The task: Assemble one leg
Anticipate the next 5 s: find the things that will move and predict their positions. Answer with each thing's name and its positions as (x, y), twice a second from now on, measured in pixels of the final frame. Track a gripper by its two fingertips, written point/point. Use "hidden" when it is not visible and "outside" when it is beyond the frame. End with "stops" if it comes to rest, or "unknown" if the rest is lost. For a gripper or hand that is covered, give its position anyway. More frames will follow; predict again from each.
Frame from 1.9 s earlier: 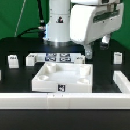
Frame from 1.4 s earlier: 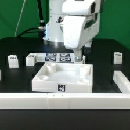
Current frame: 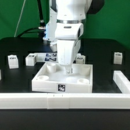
white square tabletop: (64, 77) (63, 77) (61, 78) (68, 79) (74, 80) (81, 81) (90, 83) (94, 83) stops
robot gripper: (69, 74)/(72, 65) (70, 73)/(72, 67) (71, 72)/(71, 69) (74, 73)/(74, 70) (77, 74)/(77, 71) (80, 75)/(80, 72) (88, 77)/(87, 74) (92, 79)/(90, 74) (92, 81)/(89, 72) (92, 76)/(89, 66) (90, 66)/(89, 57)

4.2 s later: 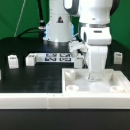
robot gripper: (92, 81)/(89, 72) (91, 72)/(89, 63) (91, 65)/(92, 58) (94, 62)/(105, 58) (97, 59)/(118, 58) (100, 58)/(125, 58) (103, 57)/(127, 57) (104, 56)/(127, 57) (105, 54)/(127, 54) (105, 56)/(126, 57) (106, 58)/(126, 59)

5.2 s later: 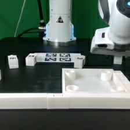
white table leg with tags: (118, 58) (116, 58) (108, 47) (99, 44) (90, 43) (86, 39) (91, 44) (100, 48) (107, 52) (113, 55) (116, 60)
robot gripper: (107, 57)/(127, 58) (110, 58)/(122, 59) (103, 48)/(113, 48) (93, 45)/(105, 45) (84, 44)/(96, 43) (79, 38)/(92, 37) (84, 42)/(98, 40) (93, 46)/(108, 45) (100, 50)/(115, 48) (106, 54)/(121, 52) (109, 58)/(125, 56)

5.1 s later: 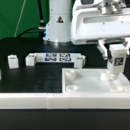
white square tabletop: (94, 83) (94, 83) (93, 83) (92, 83) (92, 83) (92, 83) (92, 83) (92, 83) (92, 83) (91, 83) (90, 83)
white table leg with tags: (117, 61) (119, 69) (119, 72) (118, 74) (120, 75) (121, 75) (121, 75) (121, 75) (120, 75) (115, 74) (115, 74)
robot gripper: (109, 59)/(126, 57) (111, 67)/(128, 65) (112, 70)/(128, 68) (111, 72)/(128, 70) (106, 74)/(129, 70) (103, 73)/(129, 69) (104, 67)/(129, 64) (104, 72)/(129, 68) (105, 73)/(129, 67) (114, 71)/(125, 69) (118, 71)/(123, 70)

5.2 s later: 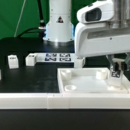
white square tabletop: (90, 83) (90, 83) (90, 83) (91, 83) (92, 83) (94, 83) stops
white table leg with tags: (116, 74) (118, 74) (119, 74) (118, 74) (117, 75) (118, 75) (118, 76) (119, 76) (120, 76) stops
robot gripper: (117, 71)/(123, 70) (110, 71)/(127, 70) (102, 72)/(129, 69) (106, 72)/(128, 70) (109, 72)/(126, 70) (108, 72)/(127, 73) (110, 70)/(123, 75) (111, 70)/(122, 76) (105, 68)/(128, 73) (103, 70)/(129, 71) (108, 70)/(129, 70)

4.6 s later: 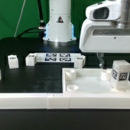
robot gripper: (103, 70)/(129, 71) (109, 70)/(129, 70) (111, 70)/(129, 70) (111, 69)/(129, 71) (112, 67)/(129, 73) (114, 66)/(129, 75) (110, 67)/(129, 74) (104, 69)/(129, 72) (108, 71)/(129, 71) (111, 71)/(129, 71) (111, 70)/(127, 73)

